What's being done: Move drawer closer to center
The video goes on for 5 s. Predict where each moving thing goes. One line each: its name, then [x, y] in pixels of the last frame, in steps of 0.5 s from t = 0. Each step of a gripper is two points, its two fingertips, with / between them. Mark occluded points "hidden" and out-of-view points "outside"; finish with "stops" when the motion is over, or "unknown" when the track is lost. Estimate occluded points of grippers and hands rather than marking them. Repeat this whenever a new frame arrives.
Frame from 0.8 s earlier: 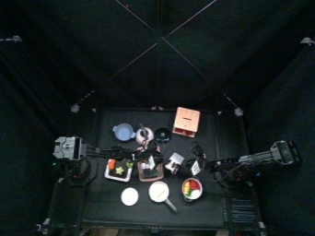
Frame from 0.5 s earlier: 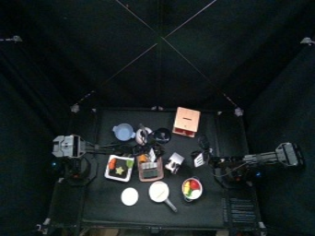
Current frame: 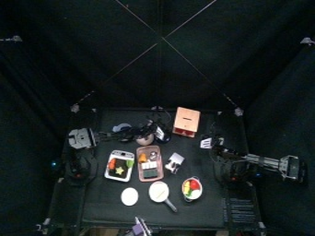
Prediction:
wooden drawer box: [187, 122] [187, 122] [187, 122] [186, 122] [185, 123] [184, 127] [183, 134] stops
black round lid: [162, 135] [162, 135] [162, 135] [162, 135] [162, 136] [162, 136] [160, 139] [158, 141] stops
left gripper: [163, 139]/[167, 134] [166, 134]/[170, 130] [167, 130]/[171, 125] [167, 130]/[171, 125] [168, 133]/[171, 129] [168, 142]/[171, 137] [167, 152]/[171, 147] [165, 150]/[170, 145] [164, 148]/[168, 143] [162, 147]/[167, 142] [161, 145]/[165, 140]
right gripper: [201, 147]/[200, 142] [201, 142]/[201, 137] [202, 137]/[202, 133] [199, 136]/[199, 132] [197, 136]/[197, 131] [197, 138]/[197, 133] [197, 141]/[197, 136] [197, 143]/[196, 139] stops

